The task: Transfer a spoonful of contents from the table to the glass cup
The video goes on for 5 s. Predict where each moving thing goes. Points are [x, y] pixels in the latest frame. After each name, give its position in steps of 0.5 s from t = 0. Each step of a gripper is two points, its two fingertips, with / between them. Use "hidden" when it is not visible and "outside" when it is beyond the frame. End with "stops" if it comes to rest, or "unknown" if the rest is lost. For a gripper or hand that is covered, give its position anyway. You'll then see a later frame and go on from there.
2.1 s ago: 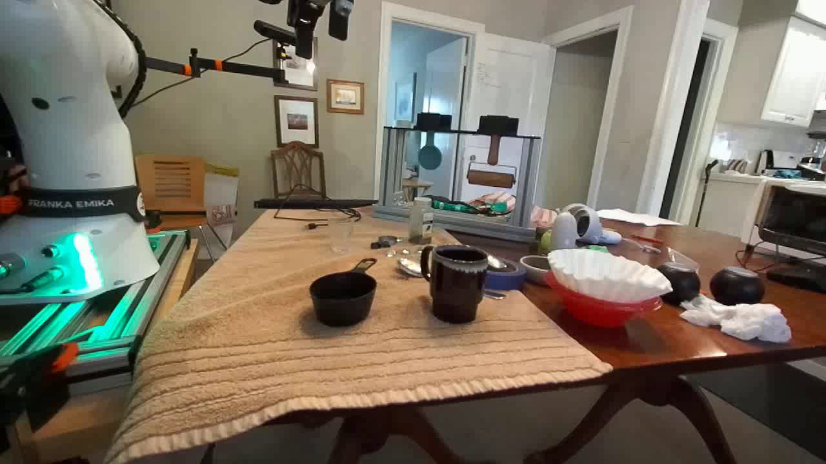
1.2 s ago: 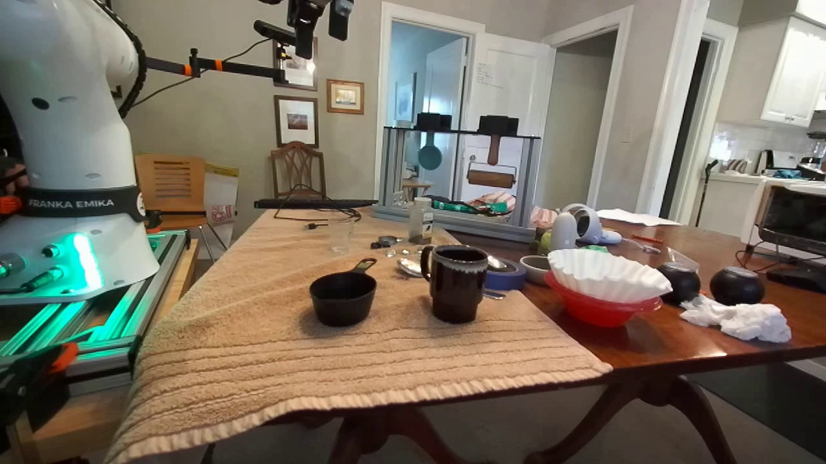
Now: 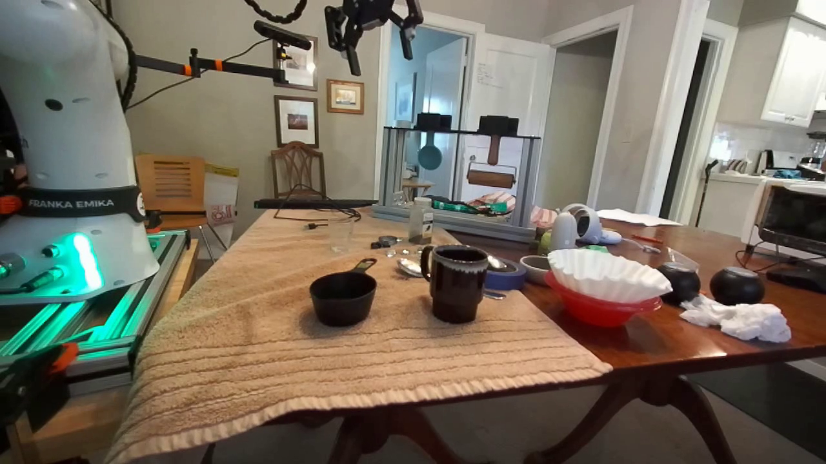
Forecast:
gripper: [408, 60]/[359, 75] [446, 104]/[396, 116] [463, 118]/[413, 128] [480, 152]/[429, 155] [480, 191]/[442, 188] [465, 226]/[428, 223] [463, 232]/[426, 229] [448, 256]/[412, 253] [452, 268]/[423, 269] [453, 279]/[441, 281] [448, 283]/[446, 283]

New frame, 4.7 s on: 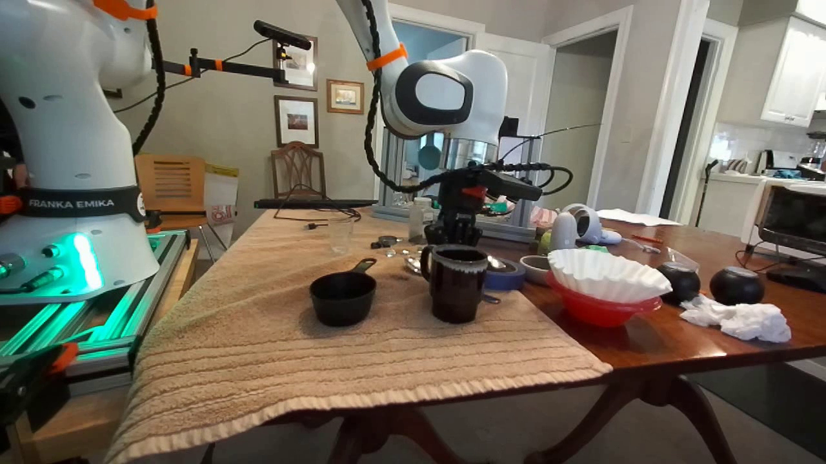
metal spoon: [449, 280] [450, 280] [454, 258] [465, 244] [458, 246] [460, 245] [454, 245] [456, 246] [459, 248] stops
gripper: [448, 282]/[445, 283] [449, 283]/[446, 284] [455, 262]/[452, 263] [468, 240]/[464, 241] [460, 240]/[456, 240] [463, 240]/[459, 240] [453, 240]/[450, 241] [458, 241]/[454, 242] [459, 244]/[456, 245] [465, 243]/[462, 245] [476, 244]/[473, 245]

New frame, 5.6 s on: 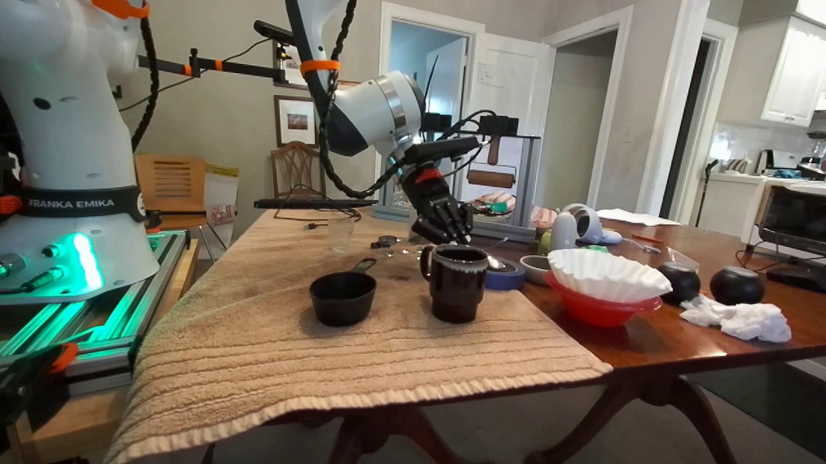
metal spoon: [463, 254] [460, 256] [445, 254] [430, 261] [415, 267] [414, 252] [403, 234] [389, 216] [376, 197] [383, 180] [381, 181]
gripper: [471, 257]/[468, 258] [466, 261]/[463, 262] [453, 258]/[450, 259] [434, 263]/[431, 264] [410, 272]/[406, 272] [409, 257]/[406, 257] [411, 222]/[408, 222] [371, 207]/[368, 207] [374, 199]/[371, 199] [379, 181]/[376, 181] [378, 180]/[375, 180]

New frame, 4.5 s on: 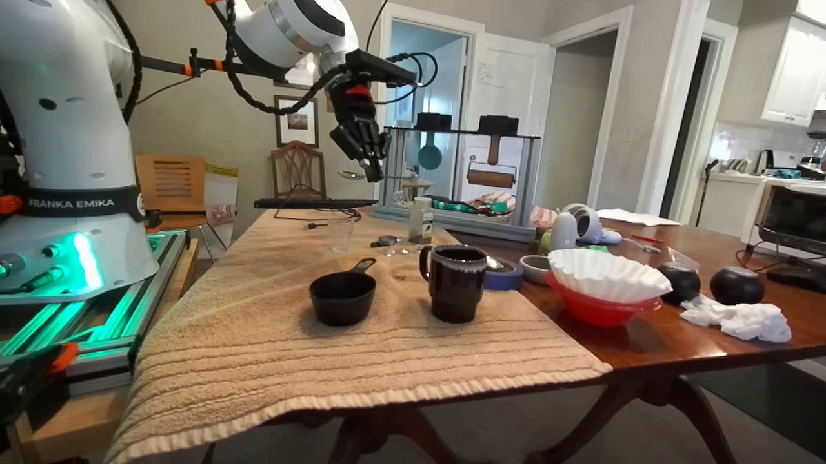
metal spoon: [383, 179] [381, 182] [379, 192] [377, 201] [378, 204] [382, 199] [382, 195] [380, 192] [380, 189] [382, 184] [382, 182]
gripper: [379, 180]/[376, 180] [377, 181]/[374, 181] [374, 197]/[371, 196] [371, 206]/[368, 205] [373, 208]/[370, 208] [378, 204]/[376, 204] [382, 198]/[379, 198] [380, 195]/[377, 195] [380, 194]/[377, 194] [384, 189]/[382, 189] [386, 186]/[383, 186]

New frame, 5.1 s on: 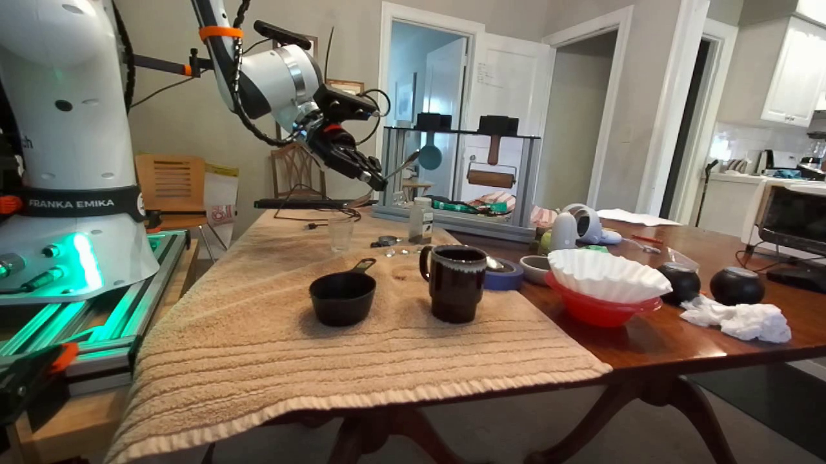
metal spoon: [382, 182] [382, 183] [380, 176] [371, 170] [367, 172] [363, 173] [366, 176] [381, 182] [381, 183] [390, 197] [405, 208]
gripper: [385, 186]/[383, 186] [386, 188]/[383, 187] [384, 177]/[382, 177] [377, 175]/[374, 175] [371, 176]/[368, 176] [368, 177]/[365, 177] [367, 178]/[364, 177] [385, 186]/[382, 186] [385, 188]/[382, 187] [390, 200]/[388, 200] [407, 210]/[406, 210]

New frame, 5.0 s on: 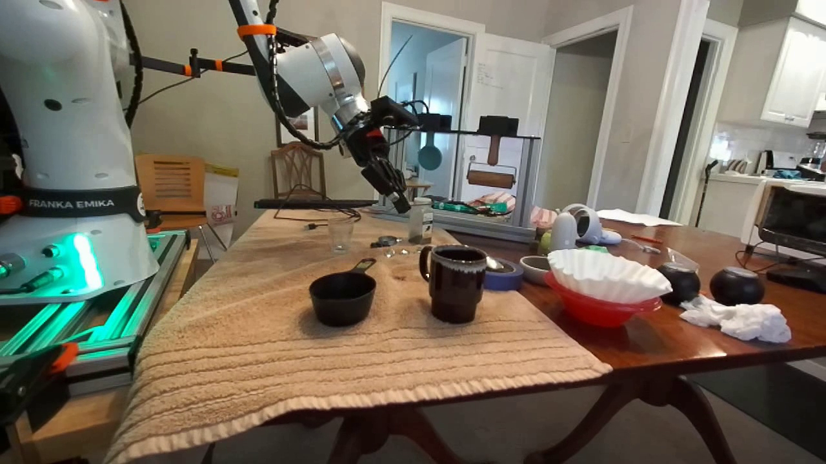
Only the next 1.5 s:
metal spoon: [405, 208] [402, 228] [395, 250] [393, 254]
gripper: [407, 210]/[406, 210] [404, 231]/[402, 231] [396, 248]/[394, 249] [408, 225]/[399, 227]

